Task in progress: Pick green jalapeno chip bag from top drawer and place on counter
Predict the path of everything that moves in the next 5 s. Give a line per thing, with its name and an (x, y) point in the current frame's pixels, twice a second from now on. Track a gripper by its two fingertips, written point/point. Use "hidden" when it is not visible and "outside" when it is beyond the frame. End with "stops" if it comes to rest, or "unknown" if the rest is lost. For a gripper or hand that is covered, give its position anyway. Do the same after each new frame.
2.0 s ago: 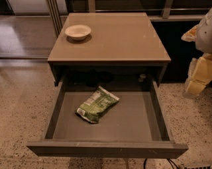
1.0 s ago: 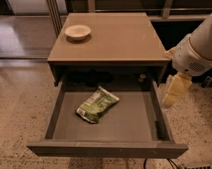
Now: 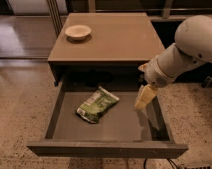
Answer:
robot gripper: (137, 110)/(138, 68) (127, 115)/(129, 75) (116, 118)/(117, 80) (107, 120)/(108, 82) (104, 120)/(106, 84) (96, 123)/(97, 88) (90, 127)/(89, 93) (91, 127)/(91, 94) (95, 128)/(97, 96) (95, 126)/(97, 97) (94, 120)/(97, 99)

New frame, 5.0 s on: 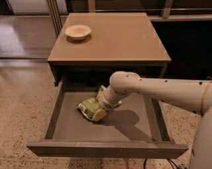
green jalapeno chip bag: (99, 104) (96, 104) (98, 99) (102, 91) (106, 84) (113, 65) (114, 49) (112, 44) (111, 40) (106, 42) (104, 44)
robot gripper: (94, 120)/(97, 99) (94, 117)/(96, 100) (98, 109)/(100, 95) (103, 98)/(106, 85) (109, 88)/(112, 76) (117, 70)/(120, 57) (118, 53)/(121, 40) (117, 48)/(119, 35) (116, 44)/(118, 30) (110, 45)/(112, 32) (107, 47)/(109, 34)

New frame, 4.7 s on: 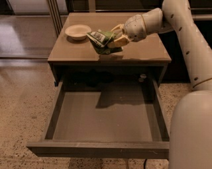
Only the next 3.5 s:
green jalapeno chip bag: (104, 43) (105, 45) (105, 47) (109, 46) stops
robot gripper: (108, 46)/(110, 33) (107, 47)/(109, 35) (107, 49)/(108, 38) (110, 50)/(112, 39) (111, 50)/(113, 39) (111, 50)/(113, 39) (111, 51)/(112, 39) (113, 57)/(113, 34)

